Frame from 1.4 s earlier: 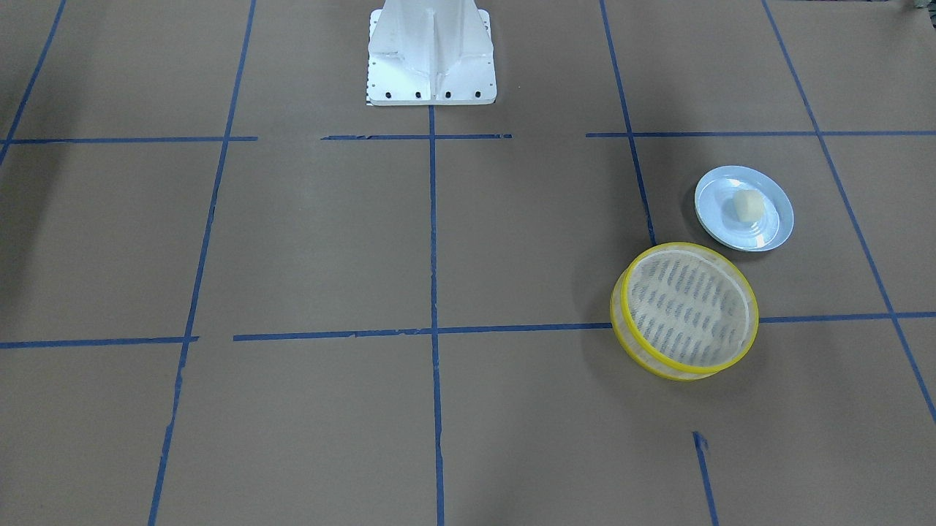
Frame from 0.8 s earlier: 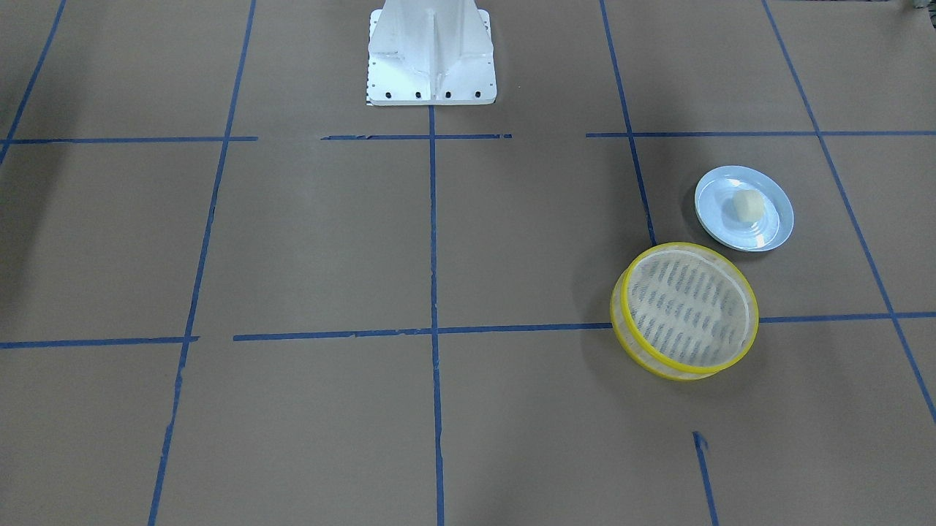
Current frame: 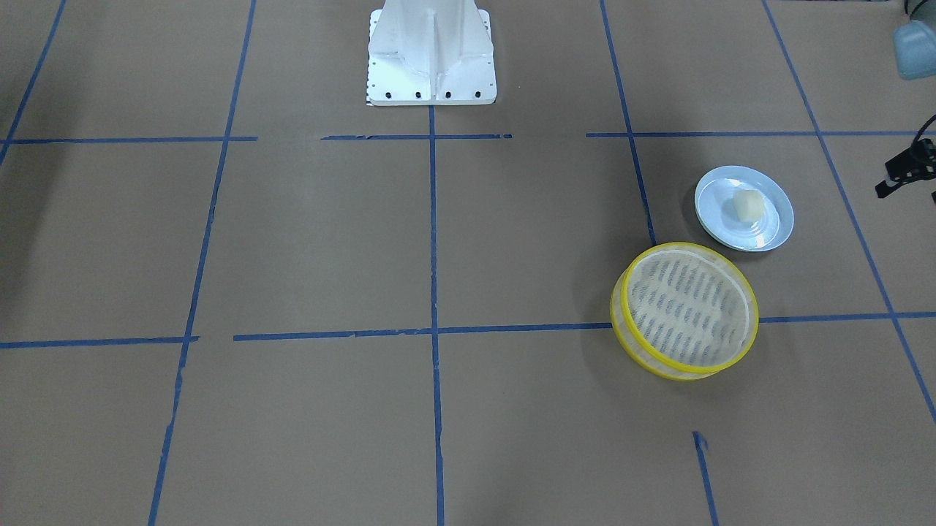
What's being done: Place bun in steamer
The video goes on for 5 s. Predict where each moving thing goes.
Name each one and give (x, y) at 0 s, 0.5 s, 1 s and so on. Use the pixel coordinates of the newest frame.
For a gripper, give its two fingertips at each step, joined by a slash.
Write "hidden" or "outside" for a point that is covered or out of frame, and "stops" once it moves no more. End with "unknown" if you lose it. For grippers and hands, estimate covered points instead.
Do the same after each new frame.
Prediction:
white bun: (747, 206) (747, 206) (747, 206) (747, 206) (747, 206) (744, 205) (741, 203) (734, 232) (723, 263) (705, 284) (687, 305)
robot's left gripper: (933, 199)/(881, 192) (810, 212)/(766, 211) (775, 211)/(732, 210) (768, 211)/(730, 210) (763, 209)/(731, 209) (751, 209)/(737, 209) (742, 206)/(731, 205) (747, 222)/(735, 220) (721, 283)/(707, 282) (701, 310)/(687, 310) (686, 309)/(670, 309)

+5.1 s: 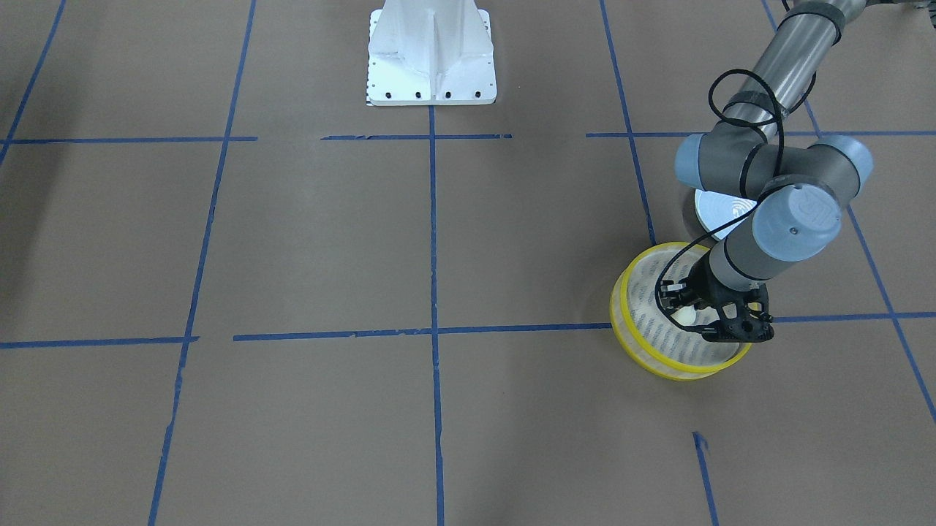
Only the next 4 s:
robot's left gripper: (685, 309)/(669, 309) (697, 308)/(659, 307) (749, 315)/(694, 314) (873, 297)/(812, 291) outside outside outside outside outside

